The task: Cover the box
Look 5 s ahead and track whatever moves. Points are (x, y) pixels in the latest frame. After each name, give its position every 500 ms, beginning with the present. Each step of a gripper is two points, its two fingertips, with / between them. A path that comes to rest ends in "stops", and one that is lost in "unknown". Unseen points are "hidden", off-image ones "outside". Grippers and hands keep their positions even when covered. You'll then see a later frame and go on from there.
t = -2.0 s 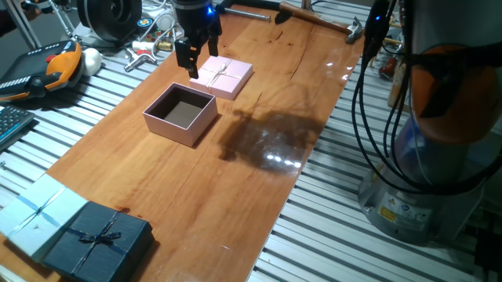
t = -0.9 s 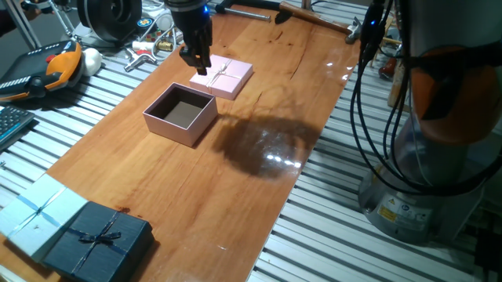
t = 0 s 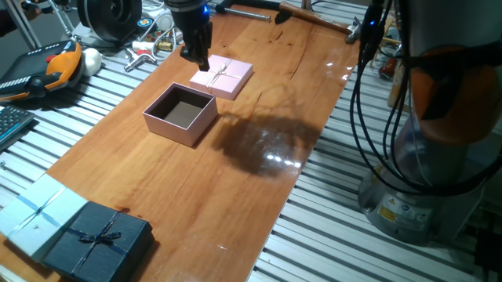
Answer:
gripper: (204, 69)/(204, 69) (203, 70)/(203, 70) (202, 71)/(202, 71) (203, 68)/(203, 68) (204, 68)/(204, 68) (204, 68)/(204, 68) (203, 69)/(203, 69) (203, 69)/(203, 69) (203, 69)/(203, 69) (207, 67)/(207, 67) (215, 59)/(215, 59)

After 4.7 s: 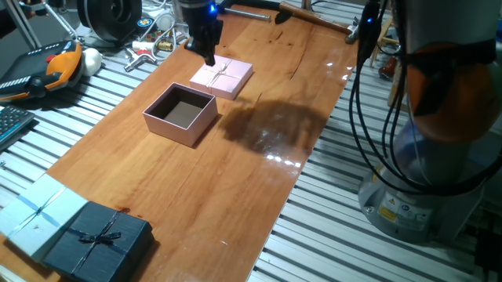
gripper: (210, 64)/(210, 64) (218, 57)/(218, 57) (225, 52)/(225, 52) (230, 50)/(230, 50) (229, 49)/(229, 49) (230, 54)/(230, 54) (231, 58)/(231, 58) stops

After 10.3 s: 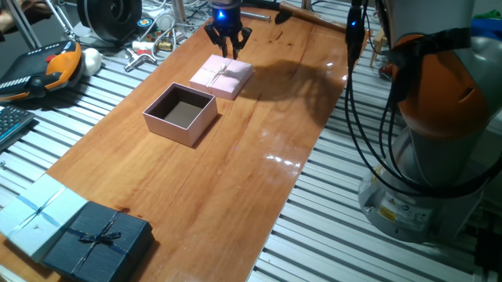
gripper: (226, 56)/(234, 57) (225, 55)/(233, 58) (224, 56)/(231, 59) (223, 57)/(230, 61) (220, 56)/(232, 62) (220, 61)/(227, 65) (218, 62)/(229, 68) (218, 63)/(229, 70) stops

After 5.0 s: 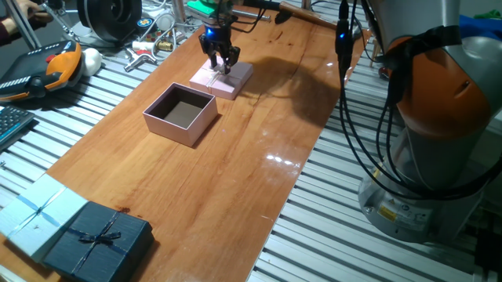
pink box lid with ribbon: (221, 76) (221, 76) (221, 76) (221, 76) (221, 76) (222, 76) (220, 74) (220, 71) (219, 68) (218, 65) (217, 62)
gripper: (214, 66)/(226, 72) (215, 67)/(226, 72) (217, 69)/(224, 72) (217, 70)/(224, 73) (220, 71)/(221, 71) (220, 69)/(221, 69) (220, 66)/(220, 66) (219, 64)/(220, 65) (219, 60)/(220, 61) (218, 57)/(219, 57) (217, 53)/(218, 53)

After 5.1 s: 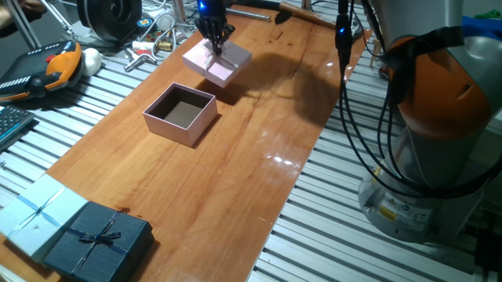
pink box lid with ribbon: (217, 61) (215, 59) (214, 62) (214, 63) (214, 63) (214, 63) (213, 65) (208, 69) (201, 76) (195, 83) (192, 89)
gripper: (217, 52)/(218, 53) (215, 50)/(216, 50) (214, 53)/(215, 53) (214, 54)/(215, 55) (214, 54)/(215, 54) (214, 54)/(215, 55) (214, 55)/(215, 55) (209, 60)/(210, 60) (200, 65)/(201, 65) (195, 72)/(196, 73) (192, 78)/(193, 78)

